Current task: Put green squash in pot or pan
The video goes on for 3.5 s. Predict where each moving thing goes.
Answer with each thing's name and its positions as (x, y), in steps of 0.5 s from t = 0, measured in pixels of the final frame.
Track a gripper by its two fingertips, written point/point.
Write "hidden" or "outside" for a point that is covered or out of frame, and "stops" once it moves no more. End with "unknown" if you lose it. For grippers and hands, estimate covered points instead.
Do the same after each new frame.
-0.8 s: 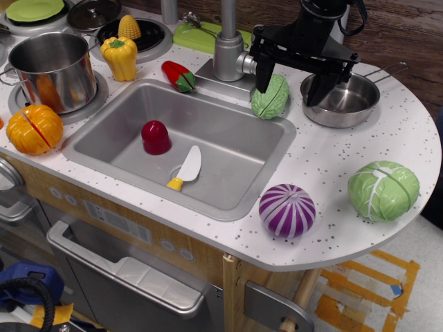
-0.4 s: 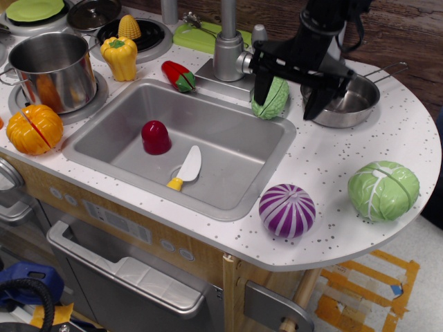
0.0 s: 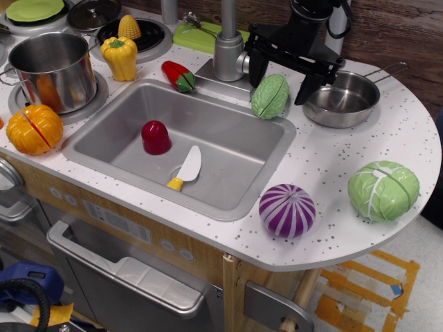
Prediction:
bumpy green squash: (270, 97) (270, 97) (269, 97) (267, 98) (264, 99) (271, 93) (302, 85) (332, 79)
black robot gripper: (254, 87)/(298, 104) (248, 85)/(289, 102) (245, 88)/(283, 104) (244, 98)/(281, 110) (243, 108)/(280, 117) (246, 101)/(288, 112) (277, 93)/(320, 103) (307, 86)/(351, 96)

